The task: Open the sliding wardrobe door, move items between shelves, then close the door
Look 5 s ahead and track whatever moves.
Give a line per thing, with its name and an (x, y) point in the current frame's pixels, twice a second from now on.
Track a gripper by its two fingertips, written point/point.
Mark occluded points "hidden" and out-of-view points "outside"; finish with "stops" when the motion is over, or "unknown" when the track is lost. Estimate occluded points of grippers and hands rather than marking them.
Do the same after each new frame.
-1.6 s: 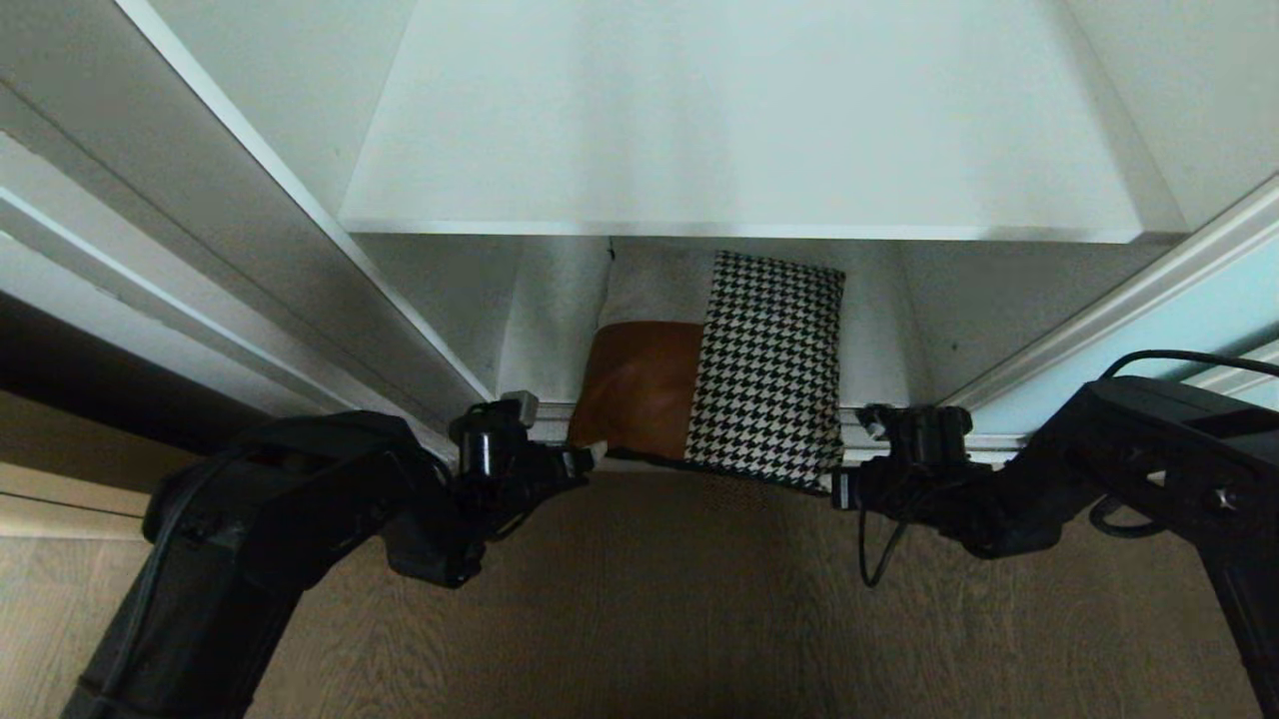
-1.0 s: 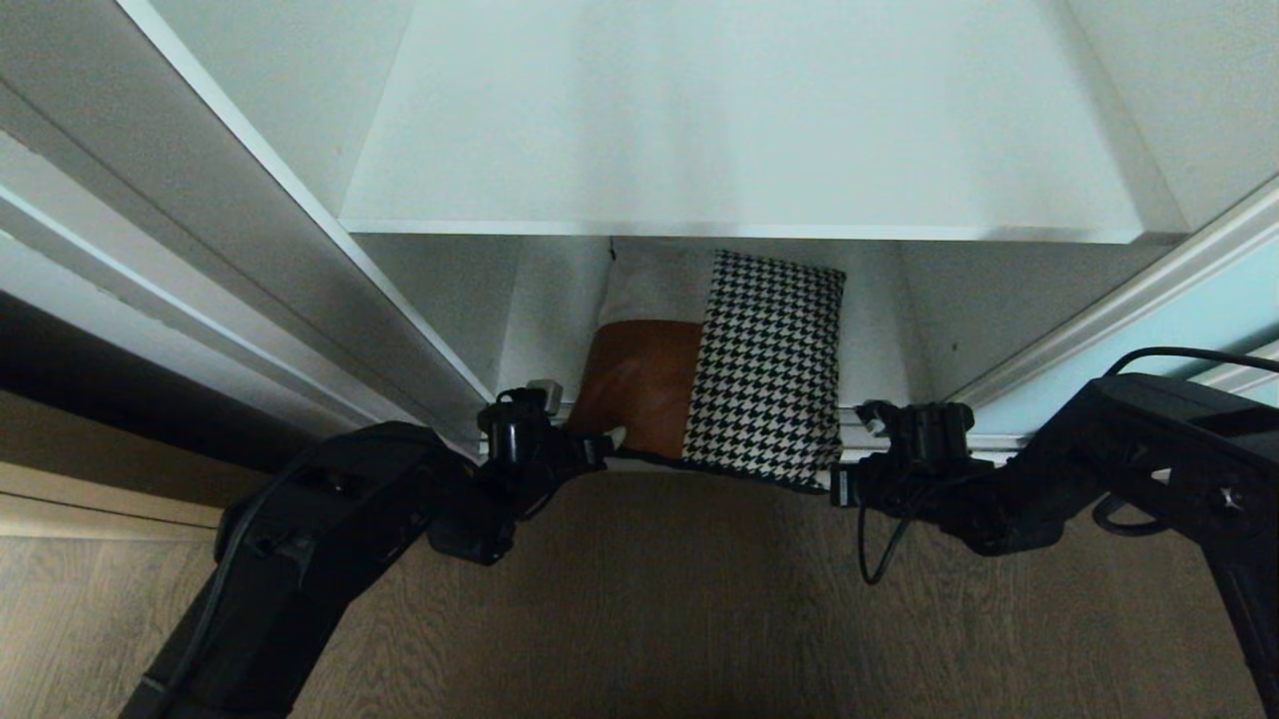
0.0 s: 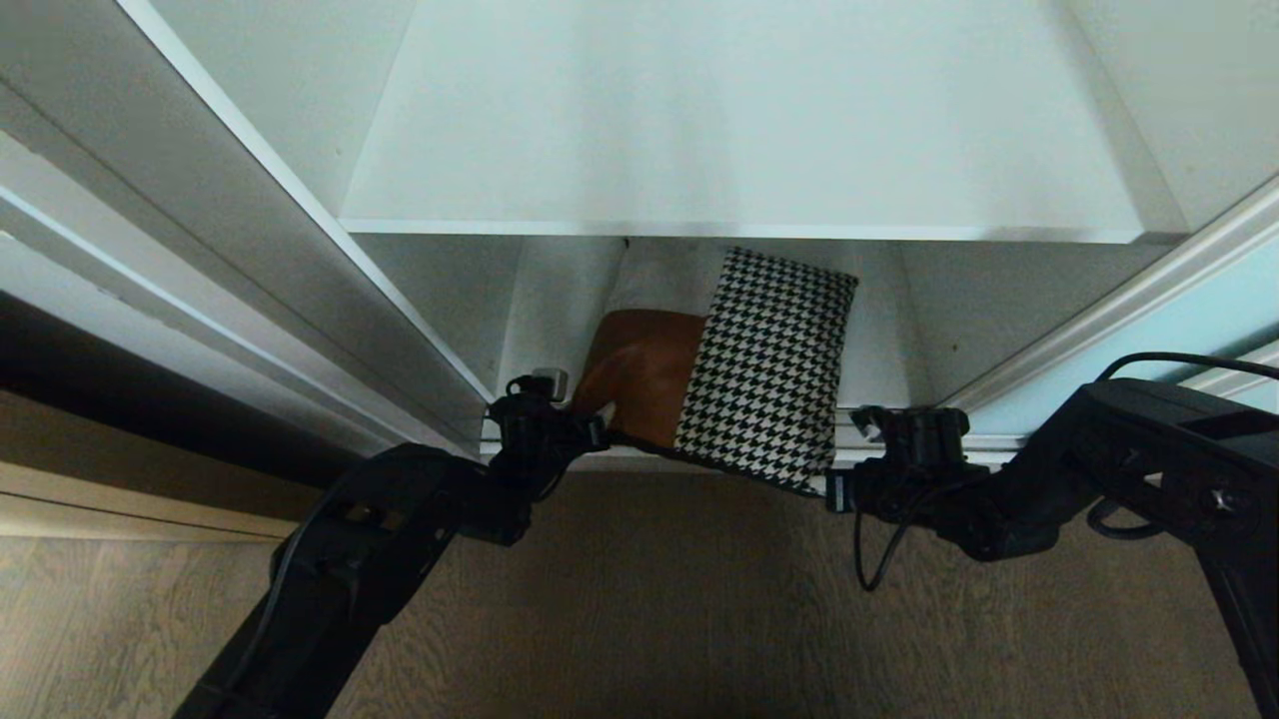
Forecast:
brown and houndstooth patchwork cushion: (719, 359) (717, 361) (721, 364) (735, 374) (748, 374) (773, 385) (793, 407) (807, 443) (815, 454) (817, 483) (816, 515)
robot's left gripper: (576, 403)/(608, 405) (589, 422)/(593, 423) (601, 410)/(605, 409) (617, 370)/(623, 369) (595, 324)/(601, 323) (599, 326)/(606, 325) (559, 331)/(567, 330) (513, 369)/(522, 369) (554, 356)/(562, 356) (574, 366)/(582, 366) (581, 443)/(589, 445)
robot's right gripper: (813, 481)/(816, 481) (814, 478)/(817, 478) (827, 468)/(830, 468) (855, 439)/(858, 439) (899, 400)/(902, 400) (969, 386)/(972, 387) (1052, 406)/(1055, 407) (1127, 430)/(1129, 431) (1096, 463)/(1098, 463) (1041, 495)/(1043, 494) (1036, 492)/(1038, 492)

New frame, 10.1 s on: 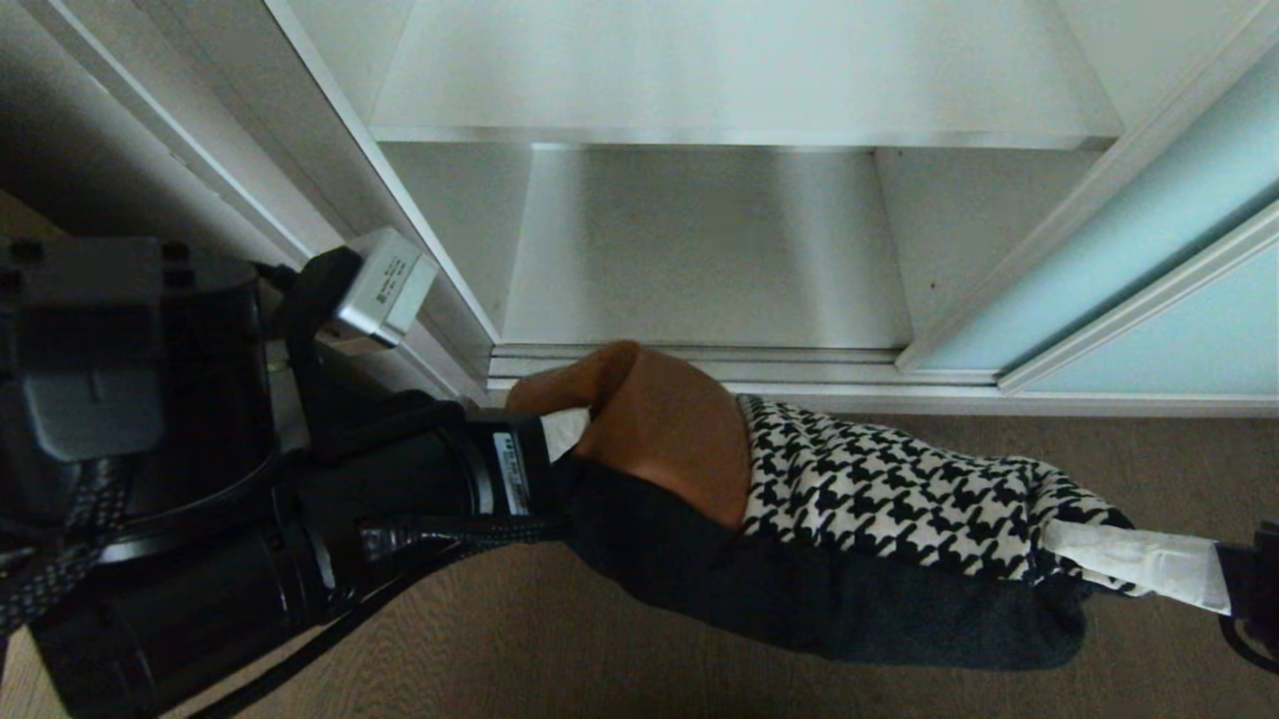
brown and houndstooth patchwork cushion: (815, 517) (812, 514) (815, 517) (816, 521) (817, 526) (823, 530) (832, 534) (835, 542) (835, 550) stops
robot's right gripper: (1053, 517)/(1054, 516) (1053, 516)/(1054, 516) (1054, 517)/(1055, 517) (1055, 516)/(1056, 516) (1055, 516)/(1056, 515) (1067, 502)/(1068, 502) (1085, 480)/(1086, 480) (1083, 487)/(1084, 487) (1082, 491)/(1082, 491) (1079, 496)/(1079, 496) (1097, 477)/(1097, 477)

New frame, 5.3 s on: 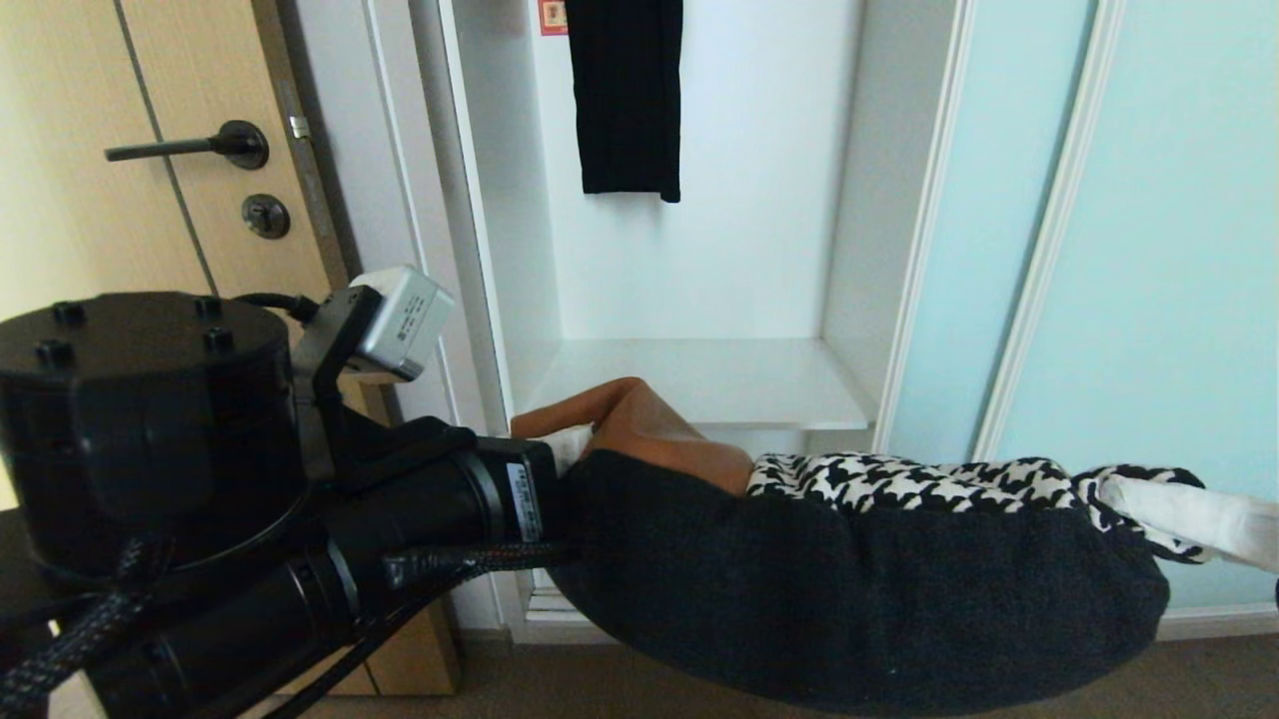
brown and houndstooth patchwork cushion: (845, 551) (836, 561) (839, 563) (839, 565) (831, 553) (802, 464) (749, 352) (694, 328) (683, 349) (694, 383) (700, 405)
robot's left gripper: (576, 426)/(584, 427) (581, 430)/(590, 431) (584, 435)/(593, 436) (585, 443)/(594, 444) (589, 435)/(597, 436) (567, 349)/(575, 348) (543, 246)/(550, 244) (531, 226)/(537, 224) (546, 305)/(550, 304) (558, 387)/(563, 387) (569, 396)/(574, 396)
robot's right gripper: (1105, 464)/(1105, 464) (1080, 479)/(1081, 480) (1077, 481)/(1077, 481) (1073, 485)/(1073, 485) (1066, 482)/(1066, 483) (1054, 328)/(1055, 330) (966, 198)/(969, 200) (864, 208)/(867, 210) (825, 298)/(828, 299) (833, 376)/(835, 376) (835, 399)/(838, 399)

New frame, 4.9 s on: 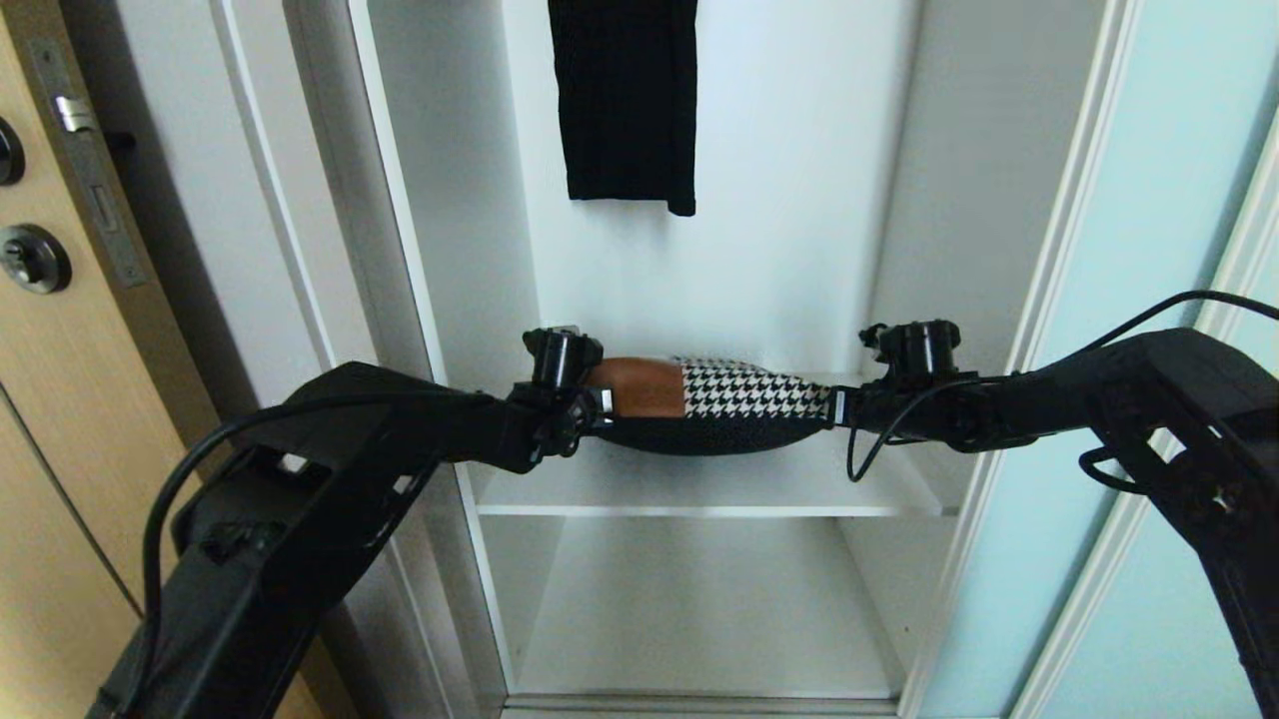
brown and houndstooth patchwork cushion: (705, 405) (685, 404) (658, 407) (650, 409) (653, 404) (656, 402) (652, 406) stops
robot's left gripper: (569, 395)/(574, 395) (556, 411)/(560, 411) (530, 416)/(535, 416) (534, 424)/(539, 424) (536, 396)/(541, 396) (541, 401)/(545, 401) (526, 401)/(559, 402) (514, 390)/(567, 392) (521, 351)/(577, 351) (502, 294)/(504, 294) (336, 314)/(338, 314)
robot's right gripper: (835, 399)/(837, 400) (830, 412)/(833, 412) (825, 435)/(826, 435) (823, 434)/(824, 434) (831, 434)/(832, 434) (836, 422)/(837, 422) (836, 419)/(837, 419) (837, 417)/(838, 417) (839, 414)/(840, 414) (874, 404)/(876, 404) (985, 451)/(986, 451)

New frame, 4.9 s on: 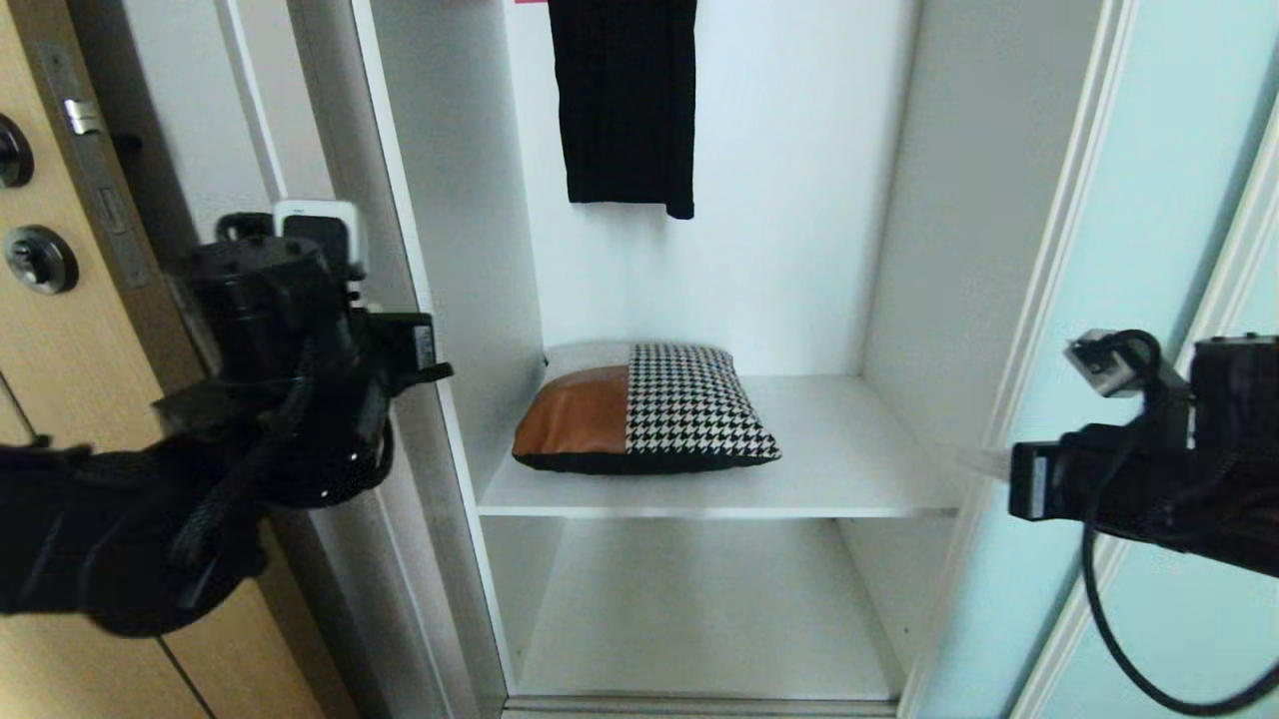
robot's left gripper: (366, 305)/(368, 305) (71, 373)/(75, 373) outside outside outside outside outside outside stops
robot's right gripper: (965, 442)/(966, 442) (1123, 510)/(1125, 510) (1228, 554)/(1230, 554) outside outside outside outside outside outside outside/(1133, 220) outside

